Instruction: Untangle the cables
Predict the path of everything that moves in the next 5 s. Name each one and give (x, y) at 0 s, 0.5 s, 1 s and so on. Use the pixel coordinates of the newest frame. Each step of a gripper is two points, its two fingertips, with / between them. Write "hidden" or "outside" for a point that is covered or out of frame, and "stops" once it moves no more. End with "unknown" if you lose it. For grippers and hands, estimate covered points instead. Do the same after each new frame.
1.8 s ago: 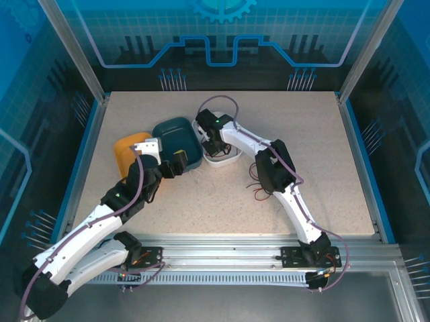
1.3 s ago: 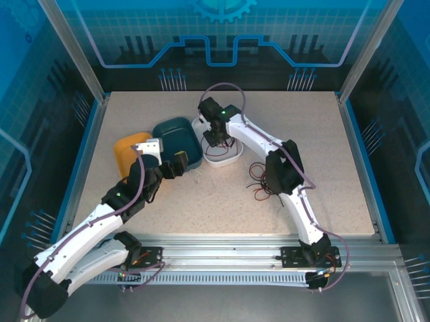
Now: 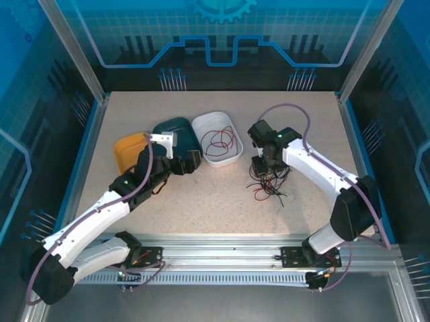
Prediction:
red cable: (260, 180) (260, 175) (259, 169) (260, 158) (263, 137) (265, 116) (244, 113) (225, 112) (222, 117) (224, 124) (222, 129)
red cable: (273, 180) (270, 183) (268, 186) (266, 188) stops
robot's left gripper: (173, 151)/(196, 153) (174, 153)/(197, 155) (189, 153)/(209, 156) (199, 155)/(218, 161) (205, 155)/(224, 161) (206, 154)/(225, 161) (187, 153)/(208, 156) (169, 157)/(192, 158) (166, 158)/(189, 159) stops
robot's right gripper: (260, 172)/(270, 170) (260, 166)/(260, 166) (262, 150)/(262, 150) (262, 135)/(262, 135) (271, 121)/(271, 121) (284, 95)/(284, 95) (256, 89)/(256, 89) (229, 84)/(229, 84) (228, 86)/(228, 86) (223, 96)/(223, 96) (208, 111)/(208, 111)

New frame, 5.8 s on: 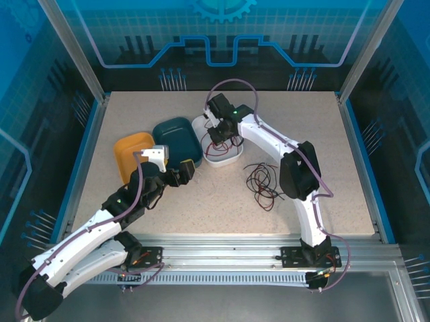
robot's left gripper: (167, 160)/(190, 161) (167, 161)/(190, 162) (167, 161)/(190, 162) (166, 161)/(189, 162) (169, 162)/(192, 163) (190, 165)/(212, 169) (229, 175)/(249, 184) (239, 182)/(257, 189) (241, 184)/(255, 188) (243, 182)/(253, 185) (246, 182)/(248, 182)
robot's right gripper: (218, 137)/(218, 137) (223, 146)/(223, 146) (224, 148)/(224, 148) (220, 147)/(226, 143) (224, 141)/(234, 134) (262, 154)/(276, 152) (276, 184)/(285, 186) (275, 206)/(279, 207) (271, 202)/(275, 204) (270, 203)/(273, 205) (275, 195)/(275, 195)

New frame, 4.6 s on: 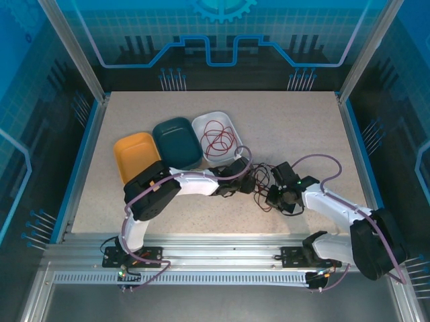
red cable: (264, 191) (266, 188) (261, 187) (251, 179) (247, 158) (243, 140) (228, 128) (218, 124) (216, 129) (214, 136) (214, 138)
black cable: (262, 182) (260, 184) (250, 191) (239, 193) (236, 194) stops
white cable: (264, 183) (263, 183) (259, 185) (256, 185) stops
robot's left gripper: (244, 182)/(251, 183) (246, 182)/(247, 183) (229, 191)/(229, 191) (212, 193)/(213, 193) (210, 194)/(211, 194) (204, 188)/(217, 189) (176, 177)/(200, 175) (160, 178)/(185, 174) (161, 180)/(185, 175) (163, 181)/(186, 177) (165, 181)/(188, 177)
robot's right gripper: (271, 204)/(272, 204) (277, 193)/(277, 193) (274, 184)/(274, 184) (260, 169)/(260, 169) (271, 156)/(271, 156) (271, 136)/(271, 136) (248, 115)/(248, 115) (231, 110)/(231, 110) (231, 114)/(231, 114) (228, 135)/(229, 135) (225, 142)/(225, 142)

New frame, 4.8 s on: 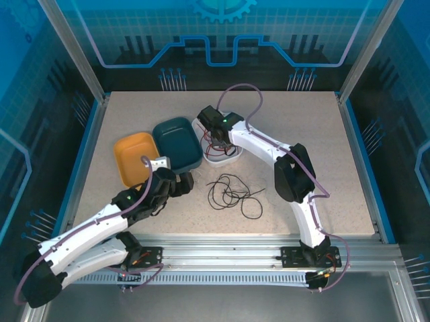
white cable: (196, 175) (196, 175) (196, 175) (196, 175) (196, 175) hidden hidden hidden hidden (208, 178) (203, 169)
robot's left gripper: (164, 181)/(187, 176) (165, 181)/(189, 177) (166, 181)/(189, 177) (166, 181)/(190, 177) (181, 172)/(204, 174) (195, 175)/(218, 176) (197, 180)/(210, 180) (194, 186)/(204, 185) (198, 187)/(198, 187) (205, 179)/(205, 179) (200, 160)/(200, 160)
robot's right gripper: (227, 141)/(227, 141) (224, 143)/(227, 143) (227, 149)/(233, 148) (232, 144)/(240, 144) (246, 158)/(261, 159) (261, 169)/(287, 172) stops

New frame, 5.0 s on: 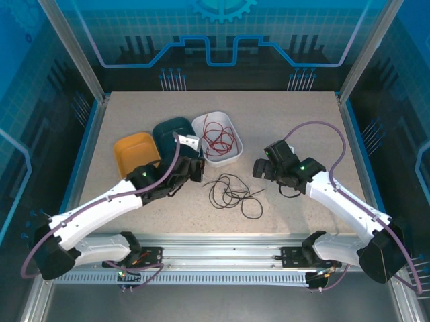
white cable: (203, 169) (191, 149) (168, 141) (176, 146) (177, 147) (175, 143) (131, 131) (153, 127) (169, 137) (182, 144) (185, 149)
robot's left gripper: (200, 160)/(200, 160) (184, 138)/(184, 138) (155, 126)/(155, 126) (163, 132)/(163, 132) (163, 132)/(163, 132) (158, 132)/(158, 132) (125, 126)/(125, 126) (136, 110)/(136, 110) (159, 111)/(159, 111) (175, 134)/(175, 134) (177, 147)/(182, 148)
robot's right gripper: (260, 169)/(285, 175) (260, 169)/(285, 174) (260, 167)/(284, 173) (239, 167)/(261, 167) (213, 187)/(229, 179) (216, 182)/(218, 182) (219, 182)/(219, 182) (218, 182)/(218, 182) (214, 185)/(214, 185) stops

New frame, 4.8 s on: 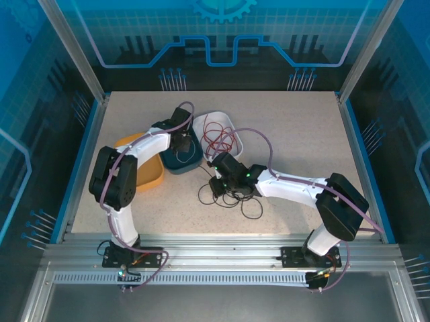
white cable: hidden hidden hidden (255, 185) (255, 185) (257, 181) (260, 174) (263, 166) (267, 149) (239, 140) (206, 136)
robot's left gripper: (179, 145)/(179, 145) (170, 147)/(184, 150) (155, 137)/(180, 139) (152, 145)/(177, 146) (152, 154)/(175, 153) (153, 153)/(176, 152) (152, 153)/(176, 152) (154, 154)/(177, 153) (160, 152)/(182, 152) (160, 148)/(182, 149) (147, 151)/(170, 150)
robot's right gripper: (213, 185)/(214, 185) (212, 186)/(213, 186) (211, 184)/(218, 180) (253, 166)/(262, 166) (266, 185)/(273, 185) (263, 186)/(268, 186) (265, 186)/(265, 186) (275, 167)/(275, 167) (280, 143)/(280, 143) (250, 132)/(250, 132) (203, 119)/(203, 119)

